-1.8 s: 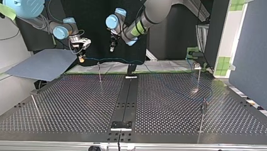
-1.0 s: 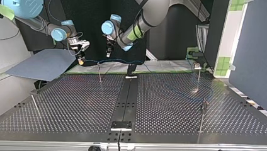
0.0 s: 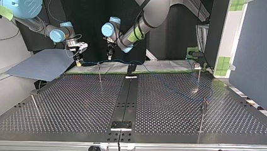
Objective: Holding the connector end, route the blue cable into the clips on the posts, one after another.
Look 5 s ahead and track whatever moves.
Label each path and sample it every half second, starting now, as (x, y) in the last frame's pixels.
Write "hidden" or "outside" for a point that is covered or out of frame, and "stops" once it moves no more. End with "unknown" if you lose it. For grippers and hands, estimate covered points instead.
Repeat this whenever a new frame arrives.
robot's left gripper: (109, 58) (109, 64) (111, 65) (112, 69) (115, 73) (115, 73) (115, 70) (110, 69) (108, 62) (106, 59) (108, 58)
robot's right gripper: (81, 63) (79, 66) (78, 67) (78, 68) (77, 72) (77, 72) (78, 72) (78, 71) (79, 64) (80, 63) (82, 59)

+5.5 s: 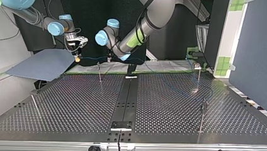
robot's left gripper: (110, 59) (109, 57) (109, 57) (111, 53) (110, 54) (111, 62) (111, 63) (117, 57) (116, 54) (112, 57) (114, 54)
robot's right gripper: (79, 58) (82, 56) stops

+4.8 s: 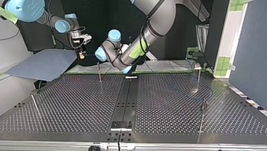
robot's left gripper: (113, 57) (116, 52) (113, 56) (114, 55) (117, 56) (118, 55) (120, 54) (120, 55) (120, 57) (121, 58) (119, 57)

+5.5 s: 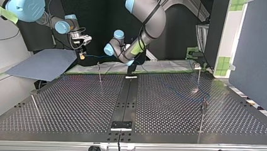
blue cable: (159, 79) (159, 78) (160, 73) (159, 76) (159, 78) (159, 78) (159, 78) (159, 79) (160, 78) (160, 80) (159, 82)
robot's left gripper: (118, 58) (115, 58) (112, 53) (109, 55) (107, 58) (105, 59) (105, 58) (104, 61) (103, 63) (105, 66) (107, 67)
robot's right gripper: (84, 56) (81, 57) (80, 57) (77, 56) (78, 58) (81, 57) (80, 57) (80, 60) (80, 62) (80, 63) (79, 65)

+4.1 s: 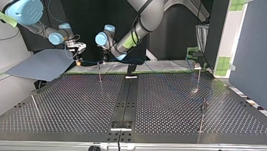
blue cable: (160, 78) (159, 80) (159, 82) (159, 83) (159, 84) (159, 84) (159, 84) (159, 84) (159, 84) (159, 83) (159, 81)
robot's left gripper: (104, 63) (105, 66) (107, 68) (105, 74) (105, 71) (107, 70) (107, 74) (108, 75) (110, 73) (109, 68) (103, 69)
robot's right gripper: (80, 62) (79, 64) (79, 65) (79, 67) (81, 66) (81, 67) (79, 70) stops

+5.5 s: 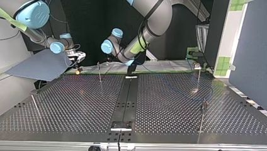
robot's left gripper: (108, 62) (102, 60) (102, 63) (103, 63) (105, 63) (101, 63) (98, 58) (102, 59) (107, 58) (116, 55) (124, 48)
robot's right gripper: (79, 71) (80, 70) (80, 70) (80, 70) (80, 70) (80, 70) (80, 70) (80, 70) (77, 70) (74, 68) (67, 70)

